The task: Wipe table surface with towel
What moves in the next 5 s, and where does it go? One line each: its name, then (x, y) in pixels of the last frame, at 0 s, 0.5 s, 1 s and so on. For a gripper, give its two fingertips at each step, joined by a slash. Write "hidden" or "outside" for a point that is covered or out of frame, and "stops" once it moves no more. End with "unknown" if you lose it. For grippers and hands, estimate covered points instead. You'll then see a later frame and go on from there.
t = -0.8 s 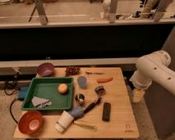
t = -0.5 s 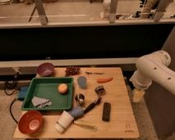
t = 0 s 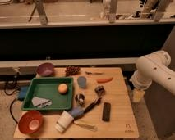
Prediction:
robot's right gripper: (135, 103)/(130, 83) (135, 103)/(130, 83) (131, 102)/(127, 82) (129, 101)/(126, 82) (127, 101)/(124, 82) (123, 101)/(121, 81) (119, 101)/(117, 82) (115, 102)/(113, 82) (111, 102)/(107, 83) (106, 104)/(101, 84) (101, 105)/(93, 88)

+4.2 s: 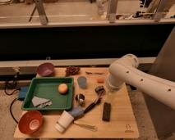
robot's right gripper: (109, 104)/(104, 84) (102, 106)/(95, 87) (101, 104)/(95, 90) (94, 107)/(86, 89) (94, 108)/(84, 90) (89, 108)/(78, 91) (91, 109)/(85, 99) (90, 107)/(89, 105) (92, 109)/(91, 108) (92, 110)/(92, 109) (93, 112)/(90, 107)

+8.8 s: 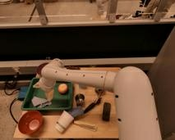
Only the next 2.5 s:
robot's right gripper: (49, 102)/(34, 89) (50, 104)/(36, 91) (51, 104)/(38, 92) (51, 103)/(37, 93) (48, 101)/(31, 94) (48, 103)/(30, 99)

